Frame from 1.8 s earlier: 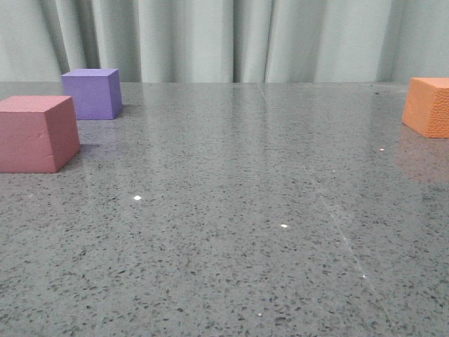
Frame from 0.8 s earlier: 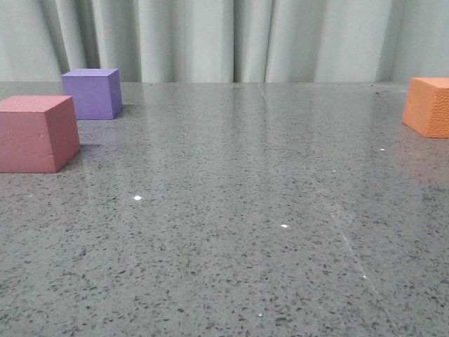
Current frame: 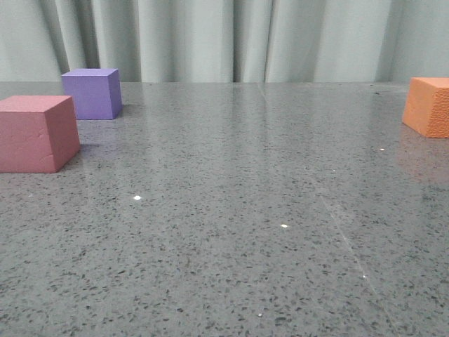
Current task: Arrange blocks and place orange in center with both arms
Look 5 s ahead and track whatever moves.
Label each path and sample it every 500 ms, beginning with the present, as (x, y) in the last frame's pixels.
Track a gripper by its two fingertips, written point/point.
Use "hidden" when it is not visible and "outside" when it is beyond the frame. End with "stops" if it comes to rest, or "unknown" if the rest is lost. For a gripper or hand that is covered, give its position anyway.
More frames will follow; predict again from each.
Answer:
orange foam block: (436, 107) (436, 107) (436, 107) (436, 107) (436, 107) (436, 107) (436, 107) (436, 107) (419, 73) (333, 48) (244, 79)
robot's right gripper: outside outside outside outside (427, 40)/outside (423, 54)/outside (414, 89)/outside (417, 104)/outside (417, 94)/outside (304, 26)/(341, 35) (215, 68)/(254, 73)

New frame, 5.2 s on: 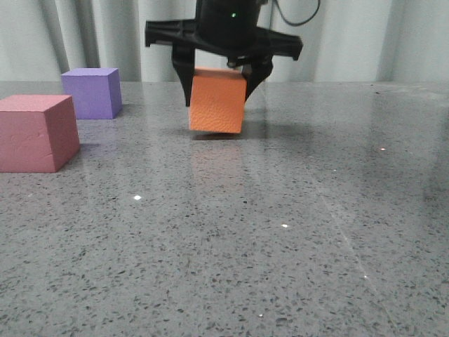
orange foam block: (217, 100) (213, 110) stops
robot's right gripper: (200, 93)/(239, 96) (194, 102)/(239, 105) (202, 50)/(255, 51) outside outside outside outside outside outside outside outside

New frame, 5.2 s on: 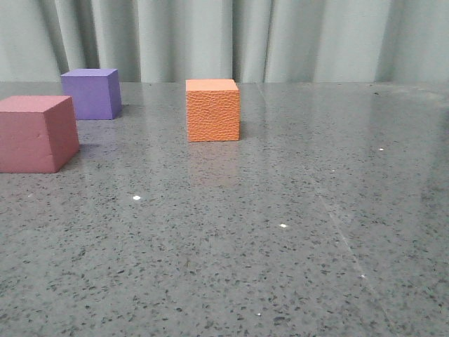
orange foam block: (213, 110) (213, 110) (213, 110) (213, 110) (213, 110) (213, 110) (213, 110) (213, 110) (213, 110) (213, 110) (207, 91)
robot's left gripper: outside outside outside outside outside outside outside outside (187, 7)/(244, 4) (180, 49)/(236, 47) (183, 80)/(237, 80)

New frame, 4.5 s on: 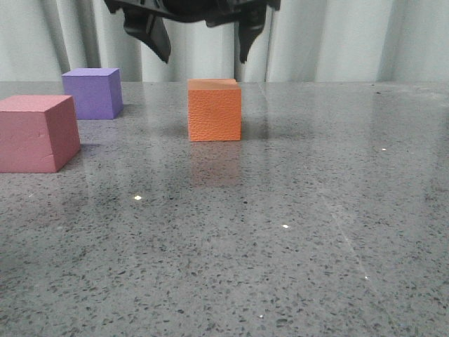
orange foam block: (213, 110) (207, 91) (200, 71) (194, 52) (92, 43) (51, 56) (58, 82) (72, 105) stops
robot's left gripper: (180, 49)/(236, 47) (183, 80)/(237, 80) (194, 96)/(231, 96) (184, 41)/(215, 41) outside/(94, 0) (45, 42)/(77, 44) (47, 68)/(77, 68) (61, 93)/(90, 93) (63, 96)/(91, 96) (38, 101)/(96, 104) outside

